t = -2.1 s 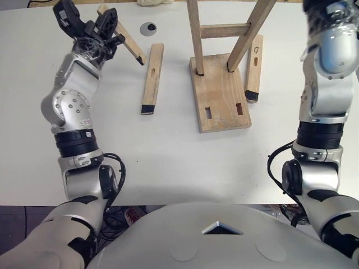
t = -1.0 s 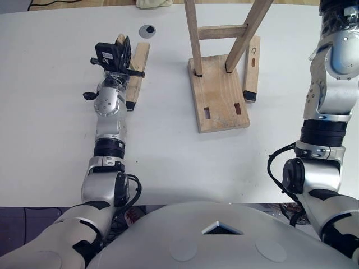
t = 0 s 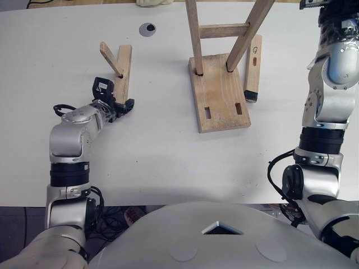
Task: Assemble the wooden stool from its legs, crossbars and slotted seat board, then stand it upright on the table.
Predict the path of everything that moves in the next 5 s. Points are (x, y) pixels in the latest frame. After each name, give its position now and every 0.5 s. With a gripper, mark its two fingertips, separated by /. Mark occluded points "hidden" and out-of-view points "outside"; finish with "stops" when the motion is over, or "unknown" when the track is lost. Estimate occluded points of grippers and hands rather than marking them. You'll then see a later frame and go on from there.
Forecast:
short wooden crossbar: (112, 60) (114, 59) hidden hidden hidden hidden (243, 56) (243, 66) (240, 69) (243, 72) (247, 73)
plain wooden stool leg: (122, 80) (127, 80) (156, 62) (186, 44) (216, 26) (260, 46) (287, 62) (286, 67) (284, 66) (286, 69) (289, 71)
left gripper: (114, 95)/(134, 100) (114, 96)/(125, 100) (136, 78)/(146, 90) (159, 59)/(167, 80) (181, 40)/(188, 70) (179, 53)/(184, 78) (177, 60)/(183, 82) (178, 57)/(184, 78) (178, 53)/(185, 74) (177, 51)/(184, 71) (183, 62)/(190, 80)
right gripper: outside outside outside outside outside outside (301, 11)/(304, 22) (292, 25)/(293, 39) (282, 34)/(284, 50) (284, 43)/(286, 60) (289, 51)/(292, 69)

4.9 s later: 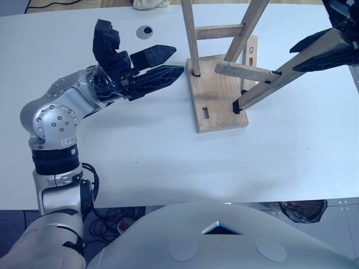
short wooden crossbar: (247, 72) (246, 73) (236, 78) (231, 80) (227, 83) (223, 85) (222, 85) (216, 81) (203, 77) (190, 77) (191, 80)
plain wooden stool leg: (289, 72) (288, 70) (279, 68) (275, 70) (270, 72) (266, 73) (263, 74) (257, 71) (243, 67) (229, 66) (231, 71)
slotted seat board with two attached legs: (218, 71) (218, 71) (212, 69) (210, 70) (208, 71) (206, 71) (205, 71) (202, 68) (198, 65) (195, 62) (196, 62)
left gripper: (176, 49)/(184, 68) (208, 111)/(213, 125) (206, 111)/(208, 122) (195, 112)/(199, 122) (185, 112)/(189, 121) (177, 111)/(183, 119) (182, 105)/(188, 110) (182, 101)/(187, 104) (176, 97)/(182, 101) (170, 93)/(179, 99) (170, 93)/(179, 99)
right gripper: (289, 51)/(292, 69) (287, 52)/(291, 69) (274, 53)/(280, 71) (270, 56)/(275, 74) (265, 58)/(270, 77) (261, 61)/(265, 80) (258, 62)/(263, 81) (252, 57)/(255, 76) (233, 48)/(234, 67) (213, 41)/(212, 60) (216, 46)/(214, 67)

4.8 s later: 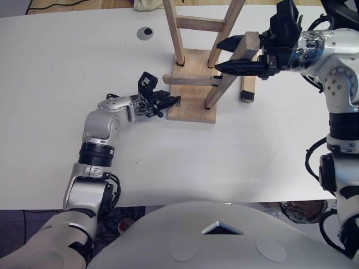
short wooden crossbar: (191, 80) (191, 81) (189, 80) (185, 78) (182, 84) (183, 89) (200, 93) (209, 99) (207, 101) (204, 101) (202, 99)
plain wooden stool leg: (232, 71) (230, 71) (228, 71) (224, 68) (229, 68) (238, 64) (263, 49) (270, 46) (266, 48) (260, 50) (258, 50)
wooden stool leg marked 9: (248, 69) (248, 69) (247, 69) (248, 69) (251, 69) (254, 68) (256, 66) (257, 65) (256, 65) stops
slotted seat board with two attached legs: (196, 62) (196, 63) (195, 63) (194, 62) (196, 62) (200, 61) (204, 61) (199, 68) (196, 68) (192, 68) (191, 67)
left gripper: (171, 93)/(179, 99) (170, 93)/(179, 99) (169, 93)/(178, 99) (167, 92)/(176, 97) (169, 91)/(178, 97) (175, 94)/(183, 100) (192, 105)/(198, 110) (192, 104)/(198, 108) (187, 103)/(193, 111) (189, 101)/(195, 111) (191, 99)/(197, 108)
right gripper: (216, 45)/(214, 67) (215, 46)/(212, 67) (213, 45)/(209, 65) (210, 44)/(205, 63) (217, 68)/(210, 81) (224, 86)/(216, 94) (234, 82)/(224, 86) (242, 84)/(233, 89) (239, 86)/(230, 92) (235, 87)/(225, 92) (233, 86)/(223, 92)

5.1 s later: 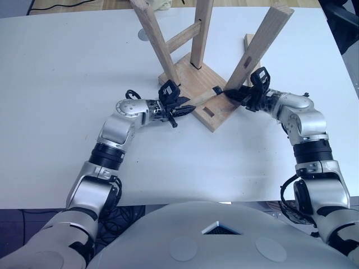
short wooden crossbar: (202, 99) (225, 58) (218, 65) (212, 74) (209, 79) (210, 72) (213, 64) (197, 73) (195, 77) (200, 77) (200, 77)
plain wooden stool leg: (257, 50) (251, 49) (247, 50) (242, 50) (238, 49) (240, 45) (244, 39) (225, 46) (220, 48) (227, 50) (227, 50)
wooden stool leg marked 9: (254, 66) (256, 65) (255, 65) (254, 65) (255, 64) (257, 64) (259, 64) (256, 63) (257, 63) (259, 66) (260, 64)
slotted seat board with two attached legs: (191, 67) (183, 68) (180, 68) (176, 67) (172, 67) (174, 62) (178, 56) (163, 66) (158, 69) (162, 69) (161, 69)
left gripper: (191, 99)/(196, 107) (208, 78)/(213, 76) (205, 80)/(209, 74) (201, 86)/(204, 80) (199, 88)/(202, 82) (201, 78)/(204, 72) (203, 68)/(207, 61) (213, 44)/(215, 26) (183, 24)/(187, 9) (178, 27)/(182, 22) (173, 20)/(177, 15)
right gripper: (233, 86)/(223, 92) (229, 86)/(218, 91) (226, 86)/(215, 91) (222, 85)/(211, 91) (219, 84)/(208, 90) (221, 82)/(210, 87) (224, 78)/(213, 83) (211, 82)/(200, 88) (209, 84)/(197, 90) (215, 87)/(206, 100) (235, 83)/(225, 94)

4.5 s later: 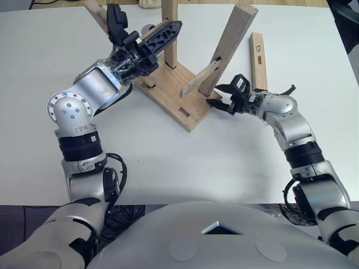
short wooden crossbar: (200, 77) (200, 77) (199, 77) (199, 77) (199, 77) (199, 77) (199, 77) (199, 77) (198, 78) (192, 82) (175, 97)
plain wooden stool leg: (227, 50) (227, 50) (227, 49) (227, 49) (227, 49) (227, 49) (227, 49) (226, 49) (226, 49) (222, 53) (211, 74)
wooden stool leg marked 9: (259, 66) (260, 64) (262, 62) (263, 60) (243, 27) (213, 2) (148, 9) (132, 50) (138, 64) (128, 66) (91, 57)
slotted seat board with two attached legs: (162, 69) (161, 69) (161, 69) (160, 68) (160, 68) (160, 68) (160, 68) (160, 68) (160, 68) (157, 70) (156, 76)
left gripper: (178, 27)/(182, 22) (173, 20)/(177, 15) (168, 12)/(173, 7) (164, 4)/(168, 0) outside outside outside (102, 5)/(121, 7) (137, 27)/(149, 38) (126, 28)/(139, 39) (79, 6)/(88, 15)
right gripper: (215, 87)/(206, 100) (235, 83)/(225, 94) (255, 80)/(243, 87) (274, 76)/(261, 81) (257, 34)/(243, 48) (244, 0)/(229, 22) outside outside (246, 37)/(231, 56) (221, 71)/(210, 91) (221, 76)/(209, 96)

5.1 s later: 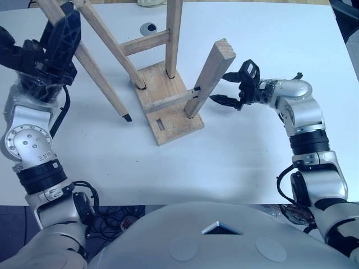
short wooden crossbar: (172, 100) (171, 100) (170, 100) (169, 100) (168, 98) (166, 96) (168, 96) (171, 93) (169, 79) (167, 65) (161, 64)
plain wooden stool leg: (209, 78) (208, 78) (208, 78) (207, 78) (206, 78) (203, 76) (205, 77) (208, 77) (205, 68) (203, 59) (197, 60)
wooden stool leg marked 9: (83, 55) (95, 67) (108, 79) (120, 91) (119, 92) (116, 94) (122, 96) (132, 91) (131, 72) (130, 52) (122, 47)
slotted seat board with two attached legs: (156, 77) (156, 77) (156, 77) (155, 77) (154, 76) (153, 75) (155, 75) (162, 72) (167, 61) (173, 50) (168, 49)
left gripper: (70, 2)/(78, 11) (87, 22)/(95, 34) (103, 43)/(112, 57) (120, 63)/(129, 80) (120, 65)/(129, 84) (119, 69)/(128, 88) (127, 74)/(136, 94) (138, 70)/(147, 90) (137, 45)/(150, 68) (136, 21)/(153, 46) (121, 9)/(140, 25)
right gripper: (221, 77)/(209, 97) (222, 74)/(211, 95) (223, 72)/(214, 93) (224, 69)/(216, 91) (227, 57)/(229, 75) (218, 41)/(220, 64) (219, 43)/(215, 65) (218, 46)/(215, 72) (210, 40)/(207, 63) (202, 34)/(199, 54) (197, 36)/(193, 56)

